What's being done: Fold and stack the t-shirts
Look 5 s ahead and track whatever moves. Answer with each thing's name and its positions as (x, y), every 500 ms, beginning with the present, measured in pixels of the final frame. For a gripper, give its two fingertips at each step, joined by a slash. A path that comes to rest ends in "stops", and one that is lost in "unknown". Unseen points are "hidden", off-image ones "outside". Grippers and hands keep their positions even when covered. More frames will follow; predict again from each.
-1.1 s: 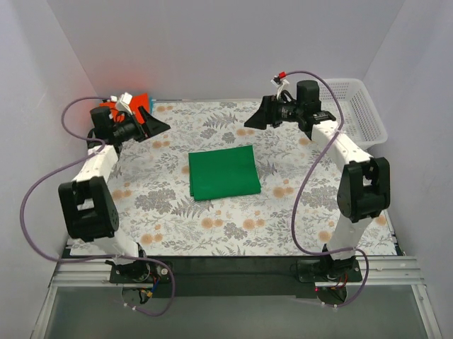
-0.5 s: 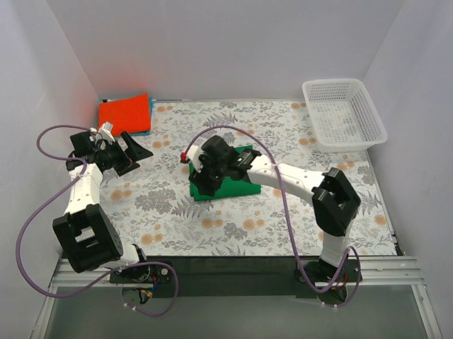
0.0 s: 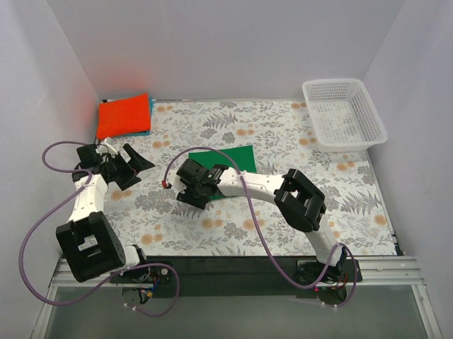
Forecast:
folded green t-shirt: (224, 173) (224, 173) (224, 172) (223, 171) (221, 172) (220, 172) (219, 172) (219, 172) (217, 171) (203, 158) (176, 132)
robot's left gripper: (148, 178)/(150, 156) (150, 184)/(151, 161) (154, 185)/(153, 163) (172, 191)/(172, 168) (192, 181)/(191, 159) (200, 173)/(200, 157) (202, 168)/(201, 154) (201, 168)/(199, 153) (201, 163)/(201, 161) (187, 154)/(188, 153) (166, 112)/(166, 112)
robot's right gripper: (196, 206)/(199, 196) (199, 201)/(200, 197) (200, 193)/(200, 193) (197, 185)/(197, 185) (194, 182)/(194, 182) (192, 178)/(192, 178) (193, 178)/(193, 178) (195, 178)/(195, 178) (194, 180)/(194, 179) (204, 172)/(216, 155) (224, 168)/(237, 152)

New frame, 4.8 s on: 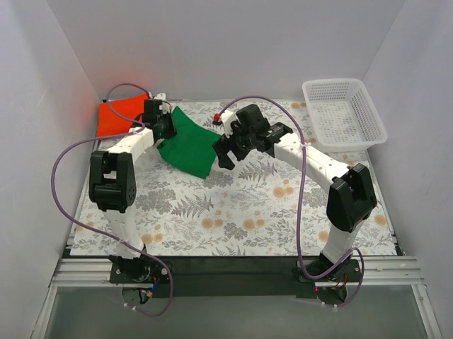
folded green t-shirt: (188, 143) (161, 118) (148, 105) (142, 97) (141, 94) (141, 98) (138, 102) (133, 105) (131, 110) (130, 114) (129, 114)
robot's left gripper: (179, 130)/(179, 129) (151, 103)/(151, 103) (139, 91)/(140, 91) (140, 83)/(140, 83) (139, 78)/(139, 77) (140, 84)/(141, 84) (130, 84)/(131, 83) (122, 93)/(122, 93) (114, 97)/(115, 96) (105, 101)/(113, 98) (95, 94)/(112, 88)
robot's right gripper: (218, 165)/(232, 149) (224, 168)/(238, 153) (224, 168)/(238, 153) (224, 169)/(238, 153) (224, 169)/(238, 154) (224, 169)/(238, 154) (224, 171)/(237, 156) (223, 173)/(237, 159) (223, 175)/(236, 162) (224, 177)/(237, 163) (228, 170)/(242, 156)

